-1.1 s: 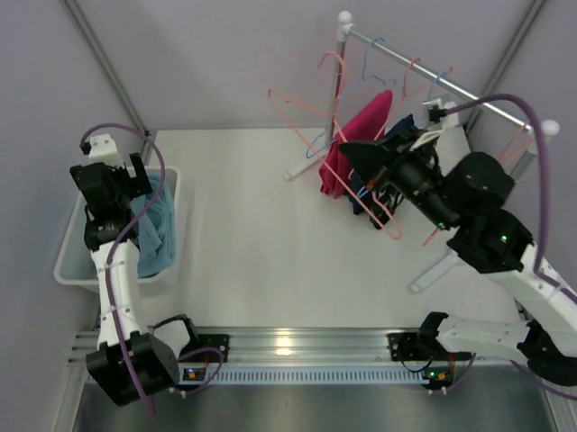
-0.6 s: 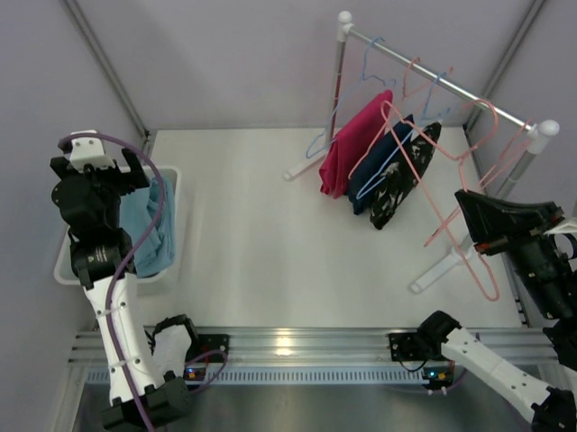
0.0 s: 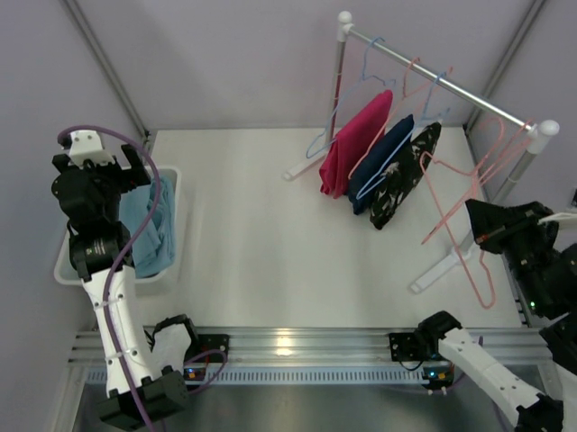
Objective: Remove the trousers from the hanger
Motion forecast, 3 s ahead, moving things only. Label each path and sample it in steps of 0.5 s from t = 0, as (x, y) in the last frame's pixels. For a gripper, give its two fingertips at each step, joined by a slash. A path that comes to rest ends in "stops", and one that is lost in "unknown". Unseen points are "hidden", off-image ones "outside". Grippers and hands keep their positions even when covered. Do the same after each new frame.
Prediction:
pink wire hanger: (463, 211) (462, 175) (464, 165) (451, 166) (453, 161) (452, 159) (448, 160)
robot's left gripper: (94, 161)/(135, 154) (91, 165)/(134, 157) (97, 172)/(139, 165) (99, 172)/(141, 166) (110, 164)/(152, 162) (138, 164)/(174, 167) (137, 178)/(174, 184)
robot's right gripper: (470, 198)/(470, 198) (463, 164)/(463, 164) (463, 155)/(463, 155) (445, 167)/(445, 167) (413, 168)/(443, 181) (419, 174)/(455, 176) (389, 166)/(424, 156)

